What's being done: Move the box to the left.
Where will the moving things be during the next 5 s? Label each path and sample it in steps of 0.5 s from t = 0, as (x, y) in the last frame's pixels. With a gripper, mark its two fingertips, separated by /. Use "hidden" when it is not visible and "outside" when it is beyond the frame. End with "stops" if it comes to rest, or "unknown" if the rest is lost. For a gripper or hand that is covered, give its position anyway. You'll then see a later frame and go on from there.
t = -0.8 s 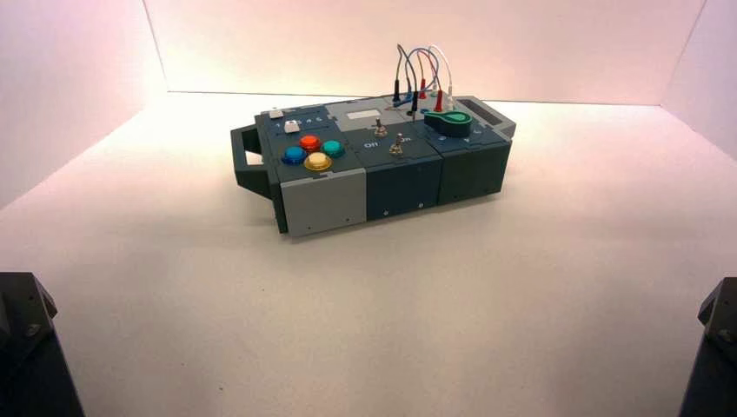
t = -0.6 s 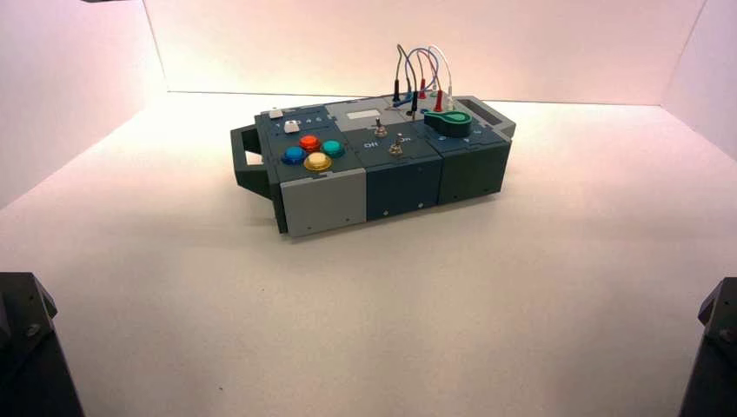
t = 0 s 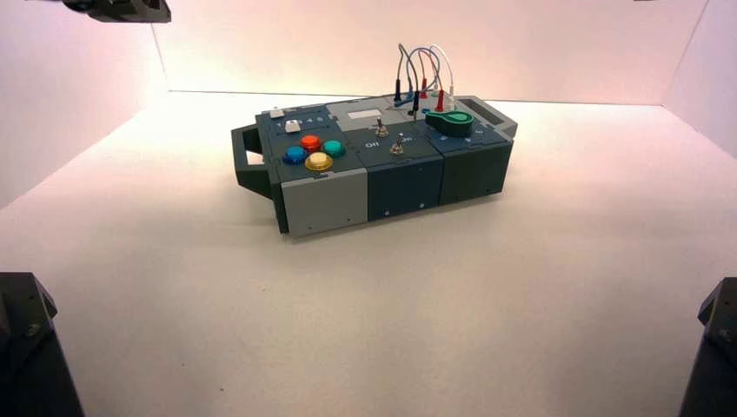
control box with buttons and wires: (374, 160) (374, 160) (374, 160) (374, 160) (374, 160) (374, 160) (374, 160) (371, 162) (359, 162) (343, 158) (332, 157)
robot's left gripper: (155, 11)/(156, 11) (147, 47)/(147, 47) (189, 100)/(190, 100) (230, 125)/(231, 125) (260, 149)/(260, 149) (261, 164)/(261, 164) (259, 159)/(260, 159) (254, 157)/(254, 156) (248, 146)/(249, 146) (235, 136)/(235, 136) (231, 133)/(232, 133)
robot's right gripper: outside (629, 19)/(632, 19) (580, 44)/(582, 44) (526, 72)/(527, 72) (514, 72)/(515, 72) (508, 87)/(509, 87) (512, 106)/(512, 106) (513, 130)/(513, 130) (505, 134)/(505, 134) (485, 145)/(485, 145) (479, 148)/(479, 148)

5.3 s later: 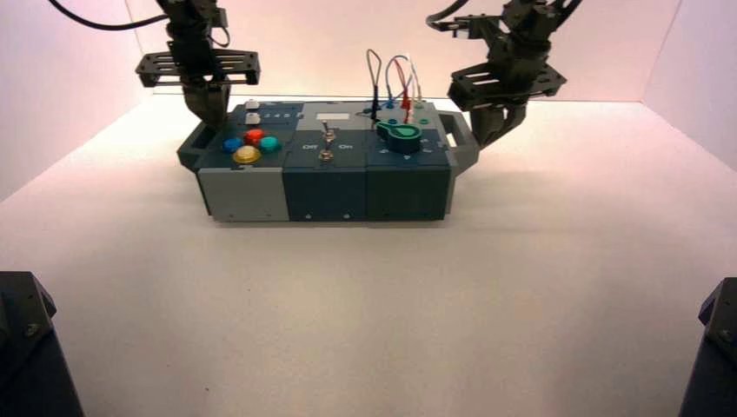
control box with buttons and wires: (327, 157) (298, 158) (278, 161) (279, 162) (267, 164) (244, 166) (222, 168) (212, 169) (204, 170) stops
robot's left gripper: (215, 136)/(216, 136) (187, 139)/(187, 139) (166, 146)/(167, 146) (168, 144)/(169, 144) (171, 144)/(171, 144) (149, 140)/(149, 140) (118, 138)/(119, 138) (106, 137)/(107, 137) (132, 100)/(132, 100) (146, 74)/(147, 74) (146, 63)/(147, 63)
robot's right gripper: (470, 147)/(470, 147) (437, 142)/(438, 142) (421, 138)/(421, 138) (421, 138)/(422, 138) (422, 138)/(422, 138) (403, 141)/(403, 141) (375, 151)/(375, 151) (362, 157)/(362, 157) (359, 118)/(360, 118) (377, 82)/(379, 81) (423, 60)/(425, 59)

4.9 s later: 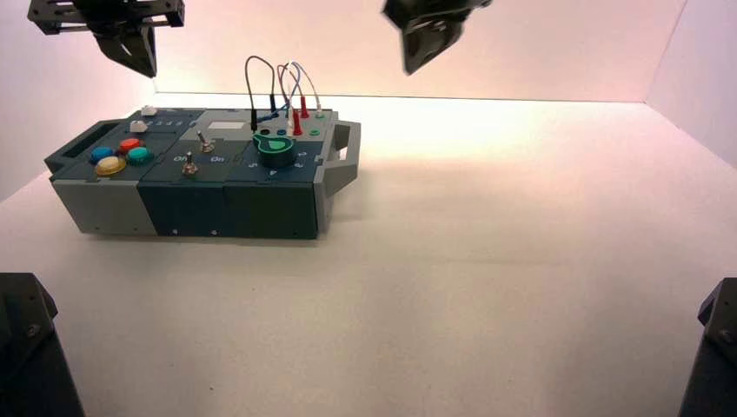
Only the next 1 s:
robot's left gripper: (144, 67)/(144, 67) (160, 53)/(160, 53) (158, 45)/(158, 45)
robot's right gripper: (410, 65)/(412, 64) (448, 53)/(450, 53) (451, 52)/(453, 52)

